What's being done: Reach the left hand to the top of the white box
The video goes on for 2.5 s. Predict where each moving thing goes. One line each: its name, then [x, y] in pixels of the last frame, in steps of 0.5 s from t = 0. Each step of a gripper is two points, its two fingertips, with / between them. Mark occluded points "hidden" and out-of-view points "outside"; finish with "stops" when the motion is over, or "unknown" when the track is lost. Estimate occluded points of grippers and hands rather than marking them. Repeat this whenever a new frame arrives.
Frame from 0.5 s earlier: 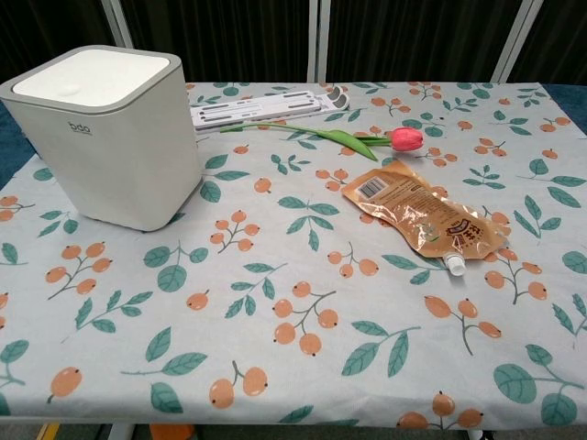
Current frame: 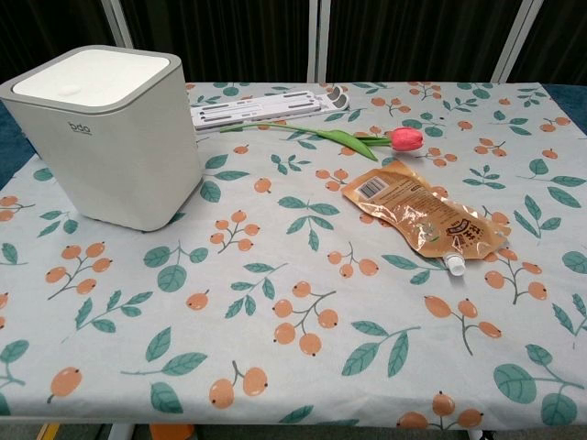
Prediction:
black robot gripper: outside outside [147, 69]/[91, 141] [131, 79]/[88, 141] [116, 88]/[81, 143] outside

